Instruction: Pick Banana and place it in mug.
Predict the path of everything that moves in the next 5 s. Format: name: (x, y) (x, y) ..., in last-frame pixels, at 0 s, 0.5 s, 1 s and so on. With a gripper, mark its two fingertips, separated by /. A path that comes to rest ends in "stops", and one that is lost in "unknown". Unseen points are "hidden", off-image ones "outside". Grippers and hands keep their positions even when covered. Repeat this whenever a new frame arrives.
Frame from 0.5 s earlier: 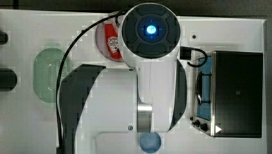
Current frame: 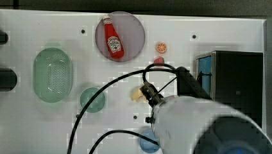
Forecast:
peeled yellow banana: (140, 94) hidden hidden hidden hidden (142, 96) hidden hidden (84, 103) hidden hidden
gripper: (170, 123)/(149, 97) (162, 95)/(145, 74) (150, 106)/(137, 92) (148, 99)/(134, 89) (147, 97)/(137, 91) (147, 100)/(141, 96) (151, 93)/(142, 87) (128, 93)/(118, 87) (86, 110)/(78, 104) (77, 106)/(71, 101) (88, 105)/(79, 95)

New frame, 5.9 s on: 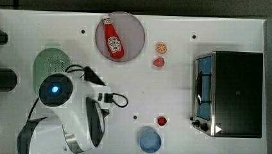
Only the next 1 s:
gripper: (103, 108)/(89, 90) (146, 96)/(131, 69) (171, 109)/(154, 83)

